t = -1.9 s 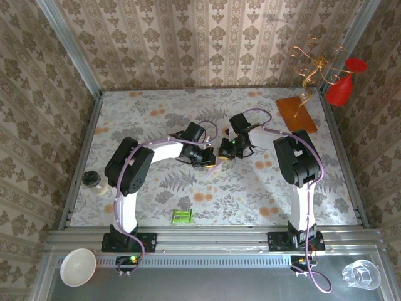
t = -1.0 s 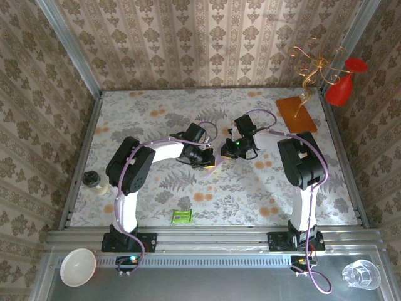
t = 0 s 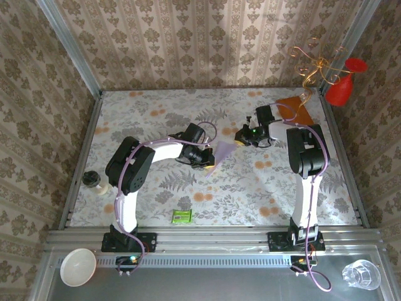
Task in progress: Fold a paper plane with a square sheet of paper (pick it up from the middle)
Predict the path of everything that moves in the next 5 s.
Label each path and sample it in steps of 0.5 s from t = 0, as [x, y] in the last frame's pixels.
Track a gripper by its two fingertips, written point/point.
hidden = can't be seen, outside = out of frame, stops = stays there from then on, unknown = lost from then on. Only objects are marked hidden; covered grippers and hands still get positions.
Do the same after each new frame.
robot's left gripper: [213, 166]/[214, 166] [213, 166]/[213, 166] [213, 166]/[213, 166] [224, 156]/[225, 156] [223, 163]/[224, 162] [212, 175]/[213, 175] [190, 163]/[195, 161] [153, 148]/[170, 142] [150, 151]/[168, 145] stops
robot's right gripper: [236, 139]/[237, 140] [231, 139]/[233, 139] [225, 149]/[226, 149] [225, 149]/[225, 149] [225, 150]/[225, 150] [224, 151]/[225, 151] [222, 146]/[228, 149] [219, 144]/[236, 148] [212, 155]/[227, 157] [220, 155]/[230, 157] [222, 158]/[228, 159]

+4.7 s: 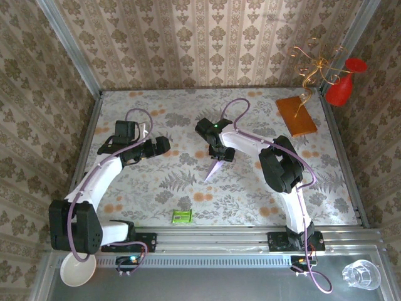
purple paper plane: [219, 160] [219, 161] [218, 161] [213, 160] [210, 160] [209, 159] [209, 158] [208, 157] stops
robot's left gripper: [150, 151]/[168, 146] [150, 152]/[168, 146] [153, 150]/[169, 142] [170, 156]/[183, 146] [190, 166]/[201, 159] [198, 159]/[204, 156] [199, 154]/[200, 154] [196, 149]/[196, 148] [197, 152]/[197, 151] [193, 154]/[196, 152] [189, 151]/[196, 148]
robot's right gripper: [221, 156]/[229, 157] [224, 158]/[227, 159] [221, 151]/[222, 151] [206, 153]/[206, 153] [216, 158]/[216, 159] [214, 157]/[215, 157] [217, 154]/[218, 154] [217, 149]/[217, 149] stops

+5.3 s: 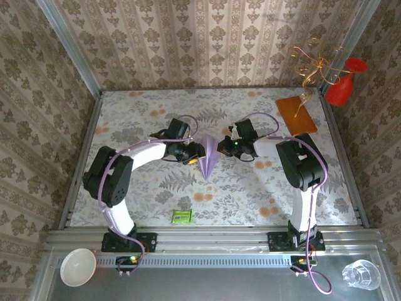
purple paper plane: [207, 155] [207, 156] [207, 156] [207, 156] [207, 156] [208, 156] [209, 156] [210, 155] [193, 143] [185, 131] [184, 128]
robot's left gripper: [197, 159]/[204, 156] [203, 161]/[210, 158] [204, 166]/[214, 165] [205, 167]/[215, 168] [204, 165]/[213, 165] [205, 165]/[210, 165] [206, 164]/[209, 164] [207, 163]/[209, 163] [193, 153]/[194, 153] [183, 133]/[184, 133] [179, 137]/[182, 137]
robot's right gripper: [218, 149]/[218, 149] [218, 150]/[219, 150] [218, 150]/[219, 150] [218, 150]/[219, 150] [218, 150]/[219, 150] [218, 150]/[219, 150] [218, 150]/[219, 150] [218, 150]/[219, 150] [223, 138]/[234, 143] [229, 140]/[241, 146] [229, 140]/[241, 146]

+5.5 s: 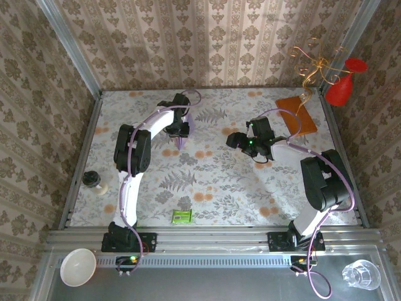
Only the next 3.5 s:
robot's left gripper: [178, 137]/[184, 137] [179, 135]/[185, 135] [172, 122]/[183, 121] [136, 139]/[159, 136] [110, 157]/[133, 150] [113, 152]/[135, 148] [119, 146]/[140, 144] [123, 143]/[145, 143]
robot's right gripper: [229, 142]/[241, 147] [229, 142]/[242, 147] [237, 136]/[251, 141] [272, 128]/[295, 135] [294, 147]/[317, 155] [286, 140]/[309, 146] [277, 138]/[298, 142] [272, 139]/[293, 141]

